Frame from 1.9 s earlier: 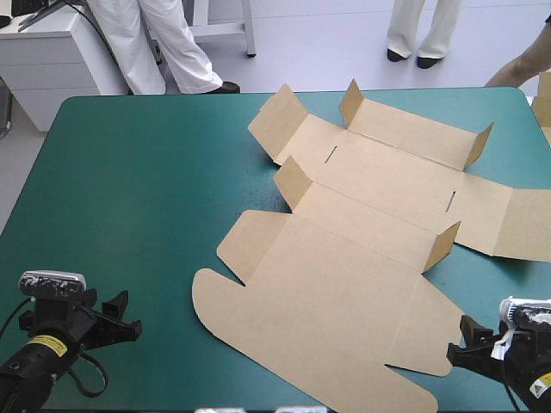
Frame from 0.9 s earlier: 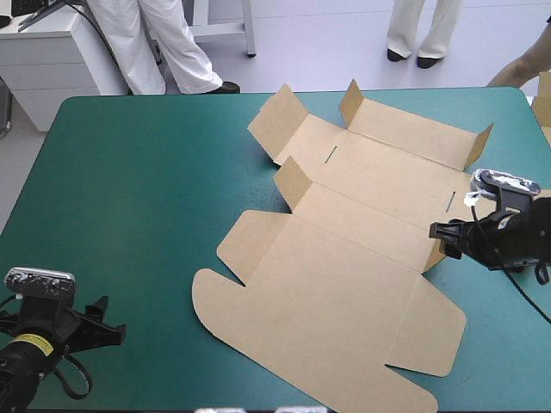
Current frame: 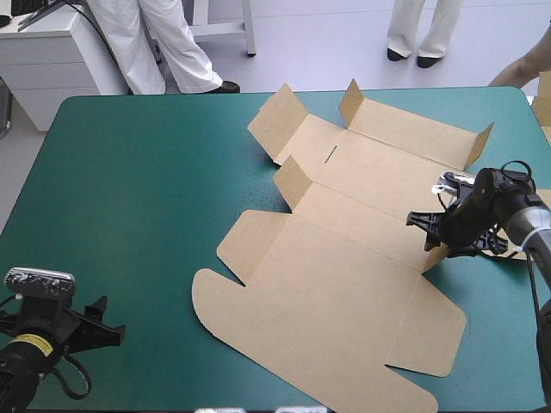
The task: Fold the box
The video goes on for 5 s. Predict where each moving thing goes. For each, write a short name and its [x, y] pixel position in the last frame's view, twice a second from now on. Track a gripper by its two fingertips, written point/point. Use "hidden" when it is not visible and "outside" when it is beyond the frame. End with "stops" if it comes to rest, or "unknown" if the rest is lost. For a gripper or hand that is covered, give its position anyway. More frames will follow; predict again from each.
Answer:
brown cardboard box: [362, 239] [342, 236] [323, 234] [316, 242] [311, 257] [287, 261] stops
left gripper: [104, 297]/[106, 302] [102, 299]/[104, 304] [101, 300]/[102, 306] [94, 302]/[96, 307] [86, 303]/[88, 308] [85, 299]/[88, 304] [87, 277]/[96, 281] [88, 256]/[103, 259] [83, 231]/[94, 249] [92, 234]/[96, 254] [115, 258]/[110, 269]
right gripper: [427, 249]/[447, 246] [403, 224]/[417, 221] [379, 200]/[387, 196] [350, 185]/[353, 181] [316, 181]/[317, 176] [291, 184]/[292, 178] [317, 171]/[317, 158] [343, 159]/[343, 139] [399, 131]/[396, 105] [432, 122]/[429, 90] [439, 133]/[434, 99]

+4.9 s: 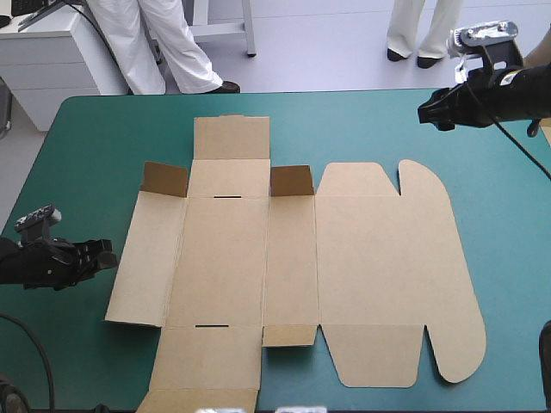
brown cardboard box: [290, 260] [290, 260] [290, 260] [290, 260] [285, 251] [288, 246] [295, 239] [299, 239] [302, 247] [302, 262] [303, 268]
left gripper: [112, 255]/[108, 266] [132, 274]/[123, 284] [145, 274]/[139, 283] [158, 274]/[156, 281] [156, 247]/[154, 253] [167, 213]/[165, 220] [206, 159]/[203, 166] [241, 134]/[239, 140] [262, 142]/[261, 148] [264, 160]/[264, 166] [265, 166]/[265, 173]
right gripper: [439, 128]/[435, 94] [437, 156]/[431, 122] [438, 157]/[433, 123] [439, 157]/[434, 123] [447, 159]/[441, 125] [454, 160]/[448, 126] [457, 159]/[451, 125] [461, 159]/[454, 126] [470, 160]/[460, 129] [468, 183]/[463, 148] [473, 182]/[474, 145]

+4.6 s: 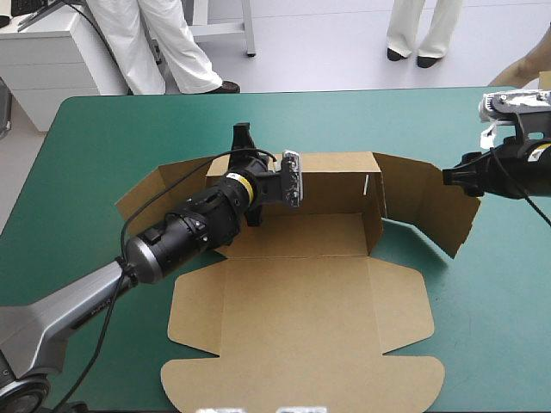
brown cardboard box: [301, 267] [303, 268] [303, 268] [303, 268] [302, 269] [296, 271] [294, 271] stops
right gripper: [466, 193]/[463, 157] [475, 176]/[477, 139] [477, 122]/[481, 87] [440, 143]/[445, 118] [414, 164]/[417, 145] [415, 186]/[415, 161] [404, 218]/[405, 196] [387, 223]/[412, 203] [374, 224]/[404, 201] [362, 225]/[391, 199] [354, 216]/[387, 191]

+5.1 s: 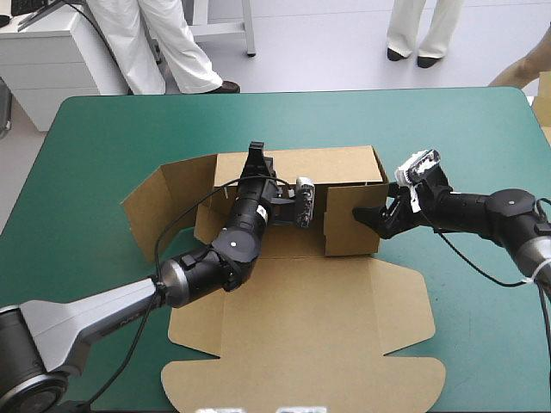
brown cardboard box: [290, 271] [296, 263] [301, 262] [324, 273] [325, 274] [324, 273] [324, 268] [345, 258] [346, 262] [342, 262] [337, 260]
left gripper: [268, 162]/[268, 169] [275, 154]/[275, 161] [273, 152]/[273, 159] [304, 171]/[304, 179] [316, 161]/[323, 196] [239, 91]/[232, 128] [102, 102]/[117, 112] [83, 134]/[95, 142] [98, 158]/[109, 164] stops
right gripper: [353, 213]/[387, 188] [357, 200]/[386, 184] [367, 187]/[380, 184] [372, 182]/[381, 179] [371, 182]/[381, 179] [372, 179]/[382, 177] [380, 170]/[391, 168] [405, 158]/[415, 156] [406, 169]/[417, 167] [397, 173]/[409, 170] [377, 168]/[400, 161]

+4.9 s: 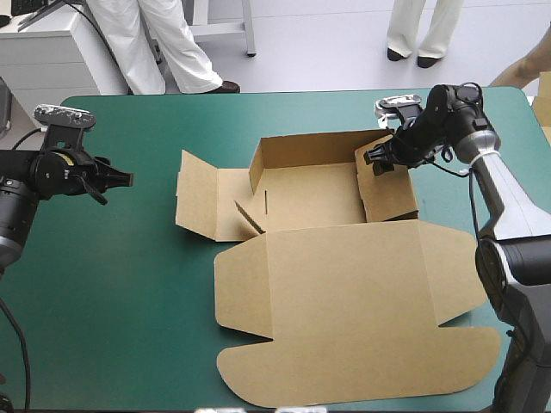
brown cardboard box: [337, 261] [337, 259] [337, 259] [337, 257] [339, 246] [341, 235] [349, 183] [348, 175] [349, 182] [353, 184] [358, 184]
left gripper: [100, 157]/[111, 164] [100, 159]/[112, 166] [103, 160]/[114, 167] [105, 160]/[116, 166] [106, 160]/[117, 166] [107, 160]/[118, 166] [121, 150]/[130, 157] [170, 149]/[175, 156] [209, 133]/[212, 141] [235, 113]/[237, 120] [259, 92]/[260, 100]
right gripper: [375, 173]/[400, 168] [388, 143]/[398, 126] [388, 154]/[403, 138] [384, 181]/[410, 173] [392, 167]/[409, 162] [400, 152]/[408, 150] [433, 115]/[444, 114] [435, 112]/[447, 110] [432, 120]/[444, 118] stops

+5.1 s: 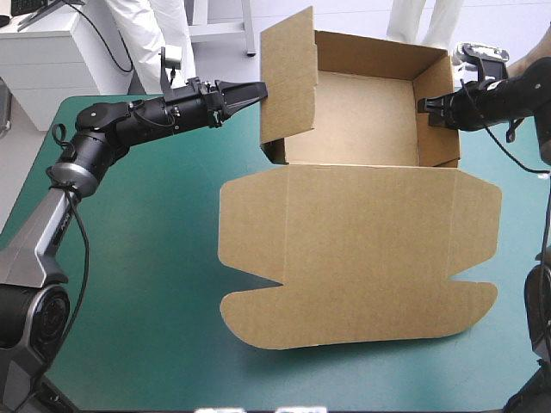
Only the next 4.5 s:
brown cardboard box: [360, 184] [358, 186] [344, 200] [322, 210] [307, 218] [300, 225] [296, 233] [293, 240] [295, 242] [297, 243]
left gripper: [265, 86]/[266, 94] [279, 86]/[280, 94] [283, 117]/[280, 126] [259, 140]/[251, 143] [242, 150]/[233, 150] [237, 156]/[229, 156] [237, 166]/[229, 166] [239, 174]/[230, 173] [245, 173]/[230, 171] [251, 171]/[231, 169]
right gripper: [429, 122]/[441, 120] [425, 124]/[437, 123] [410, 134]/[421, 132] [389, 145]/[399, 144] [378, 156]/[387, 154] [373, 166]/[381, 165] [366, 177]/[374, 175] [360, 186]/[369, 184] [357, 184]/[372, 181] [355, 183]/[375, 178]

